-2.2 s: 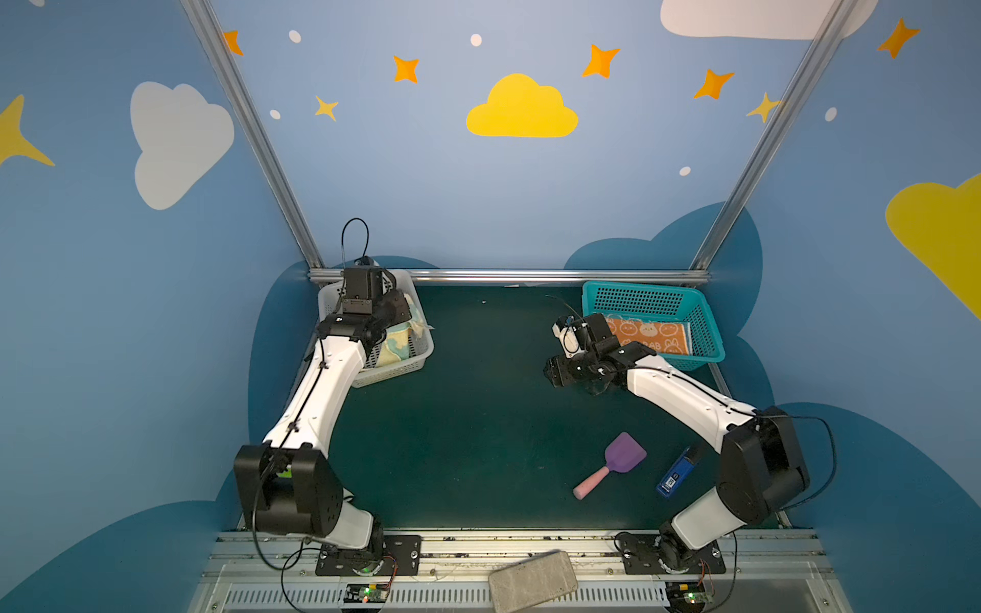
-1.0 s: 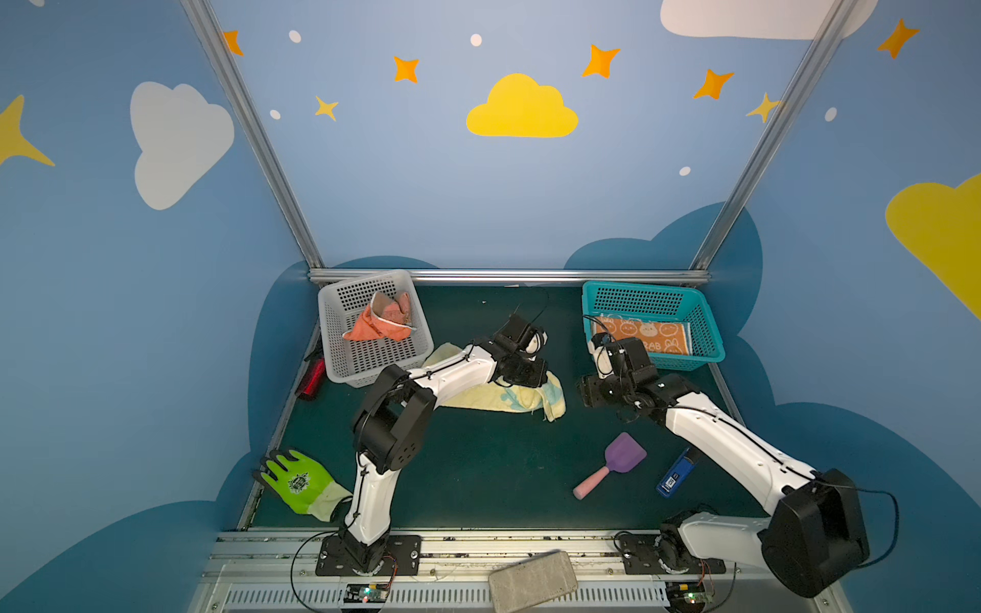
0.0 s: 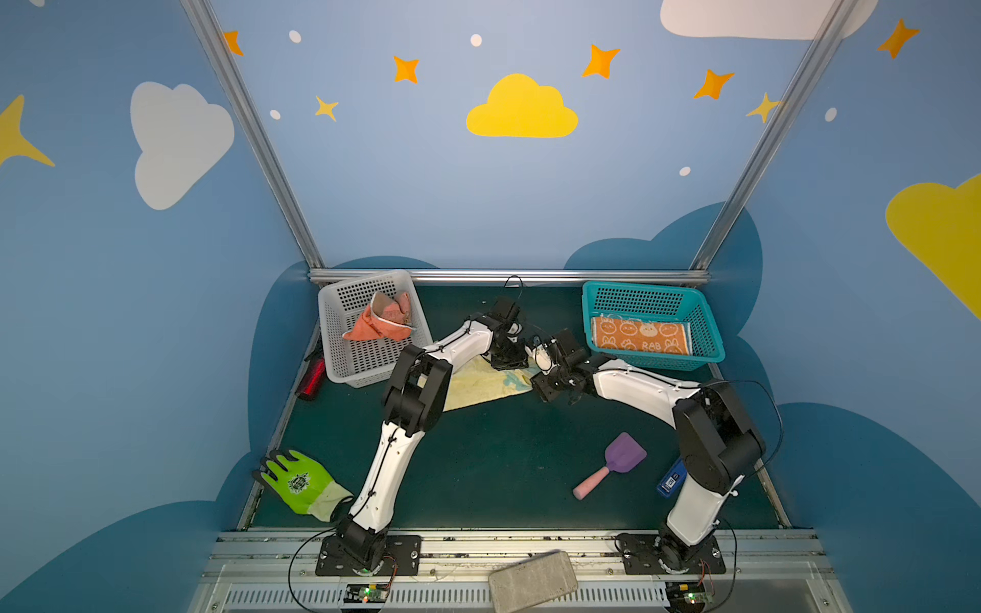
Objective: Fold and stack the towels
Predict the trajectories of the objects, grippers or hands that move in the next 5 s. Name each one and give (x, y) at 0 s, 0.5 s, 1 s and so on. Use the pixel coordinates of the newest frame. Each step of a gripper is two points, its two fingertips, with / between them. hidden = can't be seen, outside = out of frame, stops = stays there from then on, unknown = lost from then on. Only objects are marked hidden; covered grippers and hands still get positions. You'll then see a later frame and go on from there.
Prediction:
left gripper: (520, 369)/(529, 362) (515, 369)/(524, 361) (514, 368)/(524, 360) (511, 367)/(522, 360) (512, 367)/(524, 359) (516, 371)/(528, 362) (510, 375)/(520, 362) (512, 395)/(522, 382) (520, 398)/(526, 386) stops
right gripper: (544, 400)/(533, 383) (548, 395)/(538, 384) (550, 394)/(541, 385) (548, 386)/(541, 380) (549, 377)/(546, 372) (567, 366)/(564, 362) (583, 389)/(579, 385) stops

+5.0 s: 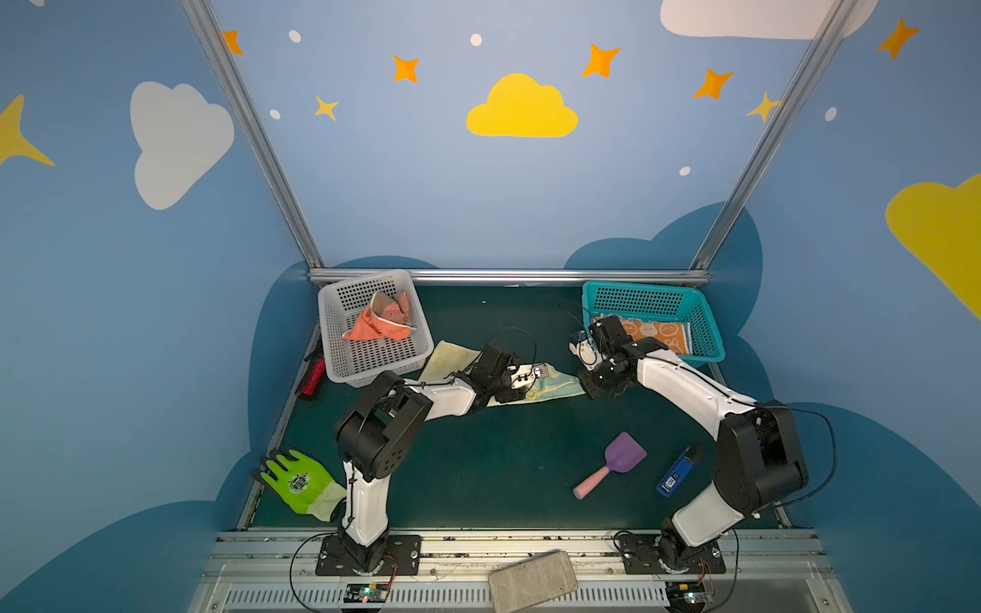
yellow and teal towel: (487, 382) (487, 382) (487, 382) (487, 382) (499, 383) (509, 385) (512, 386) (512, 386) (512, 386) (510, 386) (504, 386)
left gripper: (518, 402)/(523, 389) (521, 399)/(526, 389) (518, 395)/(525, 385) (504, 390)/(517, 377) (511, 391)/(521, 379) (526, 394)/(532, 382) (535, 402)/(539, 390) (540, 405)/(544, 395) (539, 404)/(543, 394) (532, 401)/(537, 391) (520, 392)/(525, 384)
right gripper: (589, 394)/(586, 389) (587, 392)/(584, 388) (586, 393)/(582, 387) (578, 395)/(572, 385) (591, 379)/(587, 371) (604, 377)/(600, 366) (607, 389)/(603, 372) (609, 389)/(604, 368) (609, 391)/(604, 370) (608, 400)/(600, 381) (595, 411)/(585, 395)

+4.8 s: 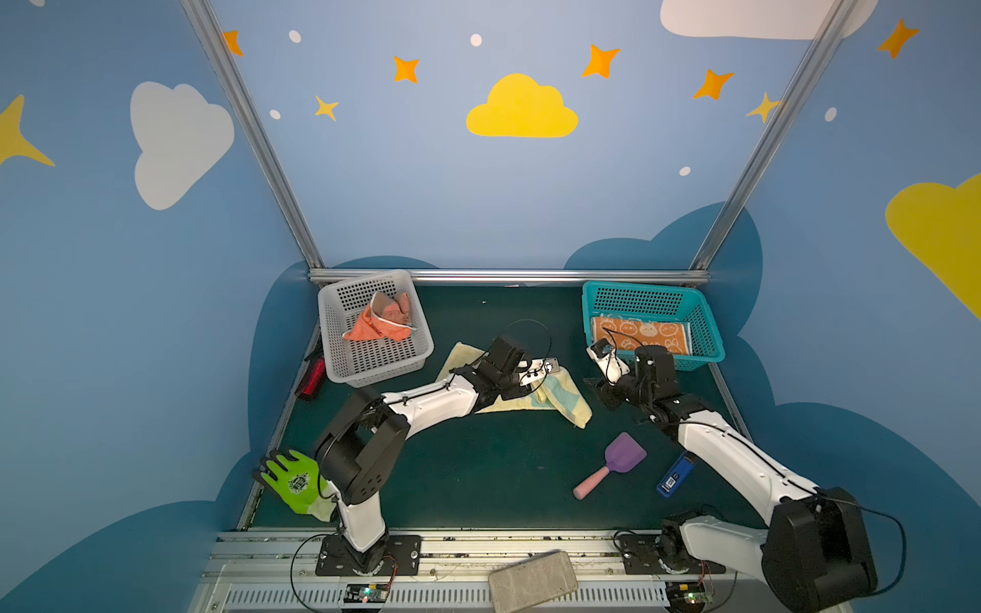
yellow and teal towel: (507, 386) (500, 386) (492, 386) (491, 386) (491, 386) (491, 386) (495, 358) (518, 341) (511, 380) (526, 389) (524, 368)
left gripper: (526, 395)/(530, 386) (514, 389)/(518, 381) (501, 382)/(506, 377) (498, 380)/(503, 375) (498, 380)/(503, 375) (497, 379)/(501, 374) (487, 317)/(488, 312) (476, 294)/(478, 289) (458, 313)/(460, 308) (471, 314)/(472, 308) (481, 302)/(484, 297)
right gripper: (607, 408)/(596, 389) (581, 416)/(572, 401) (556, 424)/(548, 412) (547, 426)/(540, 416) (546, 421)/(541, 414) (550, 414)/(547, 409) (573, 339)/(570, 335) (581, 296)/(580, 291) (582, 312)/(581, 307) (563, 303)/(561, 299) (553, 294)/(550, 290)

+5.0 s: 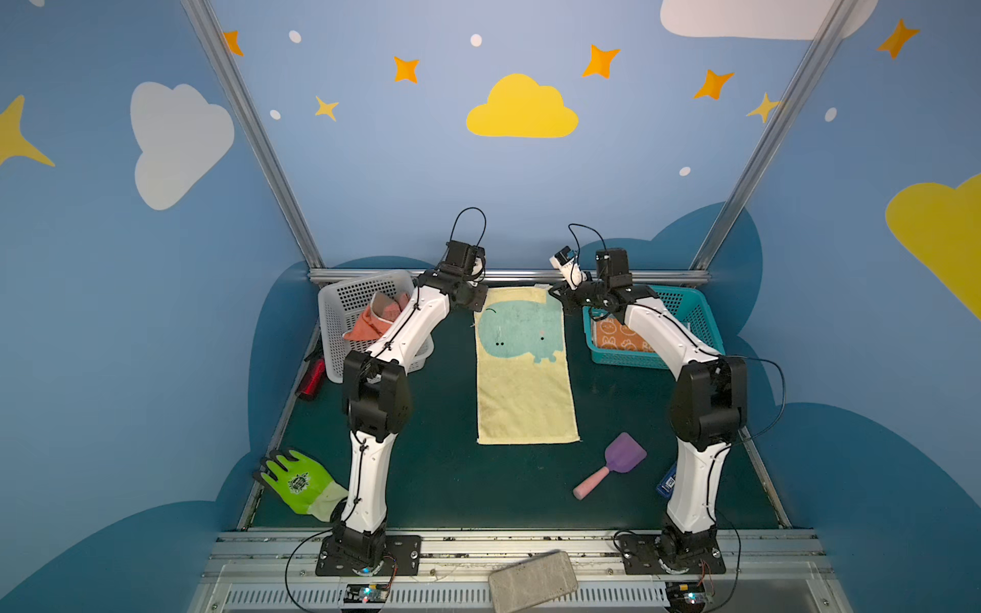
yellow and teal towel: (524, 368) (526, 385) (527, 400) (529, 405) stops
left gripper: (481, 302)/(484, 297) (483, 339)/(486, 335) (491, 385)/(494, 380) (495, 415)/(498, 411) (491, 443)/(497, 437) (495, 418)/(501, 397) (491, 371)/(503, 368) (483, 369)/(496, 369) (486, 368)/(491, 368) (479, 379)/(483, 379) (478, 380)/(483, 380)
right gripper: (553, 294)/(550, 290) (559, 337)/(556, 333) (569, 391)/(566, 388) (570, 415)/(567, 411) (570, 444)/(567, 440) (579, 416)/(563, 397) (565, 388)/(548, 372) (555, 370)/(542, 359) stops

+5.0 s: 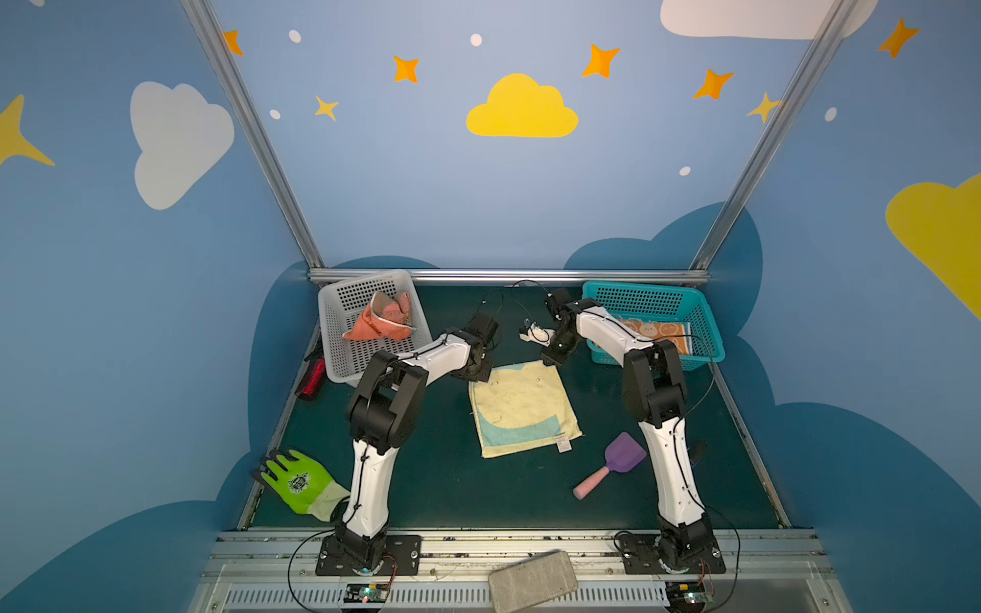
yellow and teal towel: (523, 409) (515, 406) (507, 393) (508, 400) (511, 408) (515, 412) (517, 414) (517, 414) (527, 395) (545, 364) (562, 333)
left gripper: (478, 380)/(483, 380) (469, 375)/(474, 375) (462, 370)/(467, 370) (470, 393)/(475, 390) (473, 417)/(478, 414) (475, 439)/(480, 435) (477, 445)/(484, 440) (481, 444)/(490, 435) (484, 442)/(493, 429) (487, 441)/(495, 422) (490, 440)/(496, 415)
right gripper: (550, 365)/(546, 362) (546, 362)/(541, 359) (543, 354)/(538, 350) (554, 369)/(549, 366) (559, 399)/(554, 395) (565, 415)/(559, 408) (569, 417)/(559, 407) (561, 410)/(551, 404) (563, 387)/(554, 383) (573, 353)/(566, 349) (582, 319)/(579, 315)

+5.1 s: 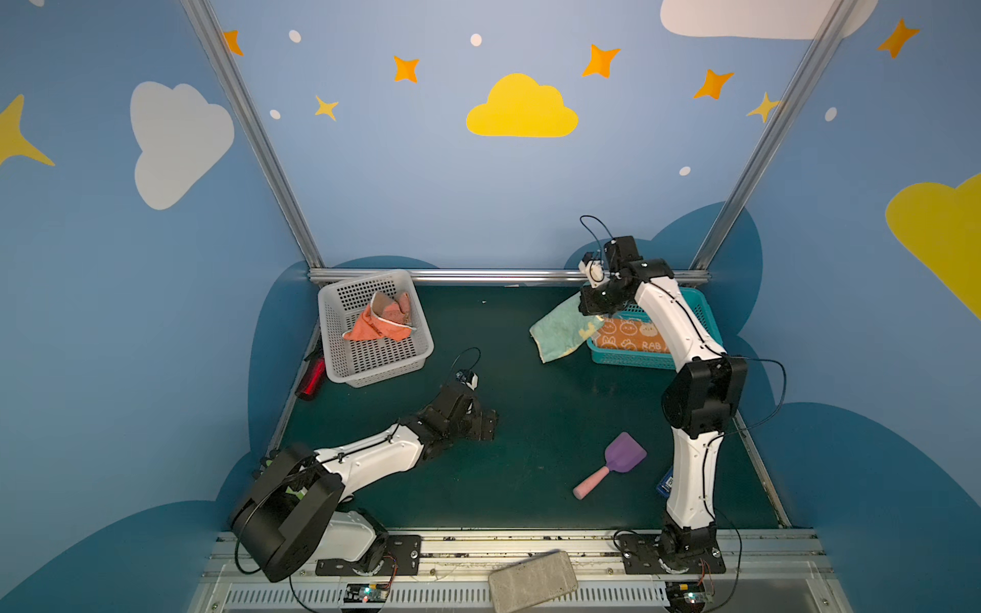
yellow and teal towel: (566, 326) (607, 314) (618, 322) (629, 330) stops
coral and brown towel: (380, 319) (380, 319) (380, 319) (380, 319) (380, 319) (380, 319) (381, 319) (385, 320) (405, 309) (460, 312) (504, 346)
left gripper: (491, 440)/(497, 414) (489, 441)/(495, 414) (488, 439)/(495, 411) (488, 437)/(495, 409) (475, 418)/(479, 390) (433, 359)/(430, 335) (396, 326)/(398, 310) (392, 329)/(397, 317) (410, 309)/(412, 304) (456, 307)/(456, 301) (501, 339)/(501, 333)
right gripper: (584, 313)/(581, 308) (641, 310)/(638, 305) (645, 319)/(645, 308) (649, 328)/(652, 310) (641, 329)/(646, 307) (607, 334)/(605, 307) (579, 361)/(576, 335) (559, 383)/(552, 360) (561, 381)/(554, 357) (564, 384)/(558, 359) (566, 389)/(559, 365)

